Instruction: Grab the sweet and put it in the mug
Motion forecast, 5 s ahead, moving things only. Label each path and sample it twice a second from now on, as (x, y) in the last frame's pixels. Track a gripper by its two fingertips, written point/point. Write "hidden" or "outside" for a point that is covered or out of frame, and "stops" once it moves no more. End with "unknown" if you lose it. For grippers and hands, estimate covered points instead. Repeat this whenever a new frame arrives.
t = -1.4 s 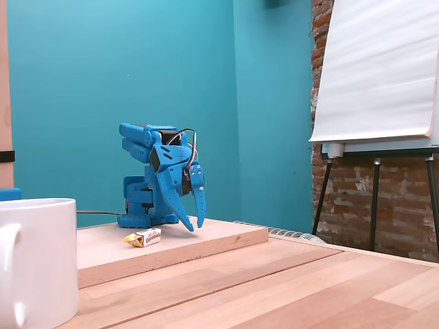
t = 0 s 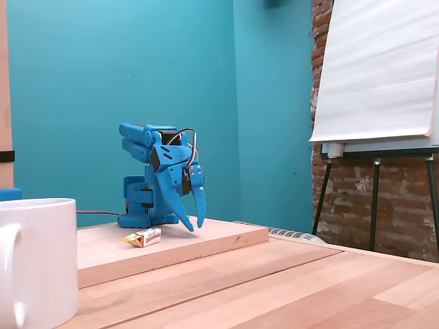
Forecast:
white and yellow wrapped sweet: (143, 238) (143, 238) (143, 238) (143, 238) (143, 238) (143, 238) (143, 238) (143, 238) (135, 238) (123, 206) (109, 166)
blue robot gripper: (192, 230)/(200, 227) (198, 202)/(206, 198) (188, 195)/(195, 192) (181, 189)/(205, 181) (161, 210)/(205, 198) (142, 220)/(188, 210) (135, 232)/(180, 226) (132, 239)/(177, 234) (132, 240)/(153, 242) (121, 207)/(137, 210) (108, 166)/(124, 169)

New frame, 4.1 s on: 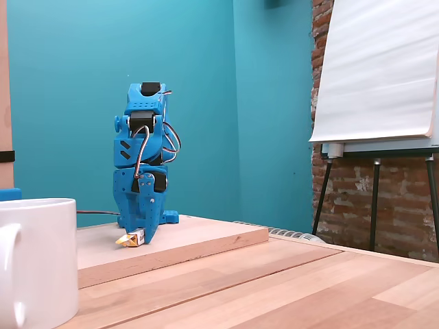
white and yellow wrapped sweet: (133, 238) (120, 198) (107, 158) hidden hidden hidden hidden hidden hidden hidden hidden
blue robot gripper: (132, 240)/(147, 243) (119, 199)/(134, 202) (106, 158)/(122, 161) (80, 159)/(97, 156) (52, 169)/(68, 160) (24, 180)/(40, 164) (44, 180)/(53, 172) (110, 187)/(114, 185) (191, 209)/(197, 206) (209, 221)/(215, 216) (208, 220)/(215, 215)

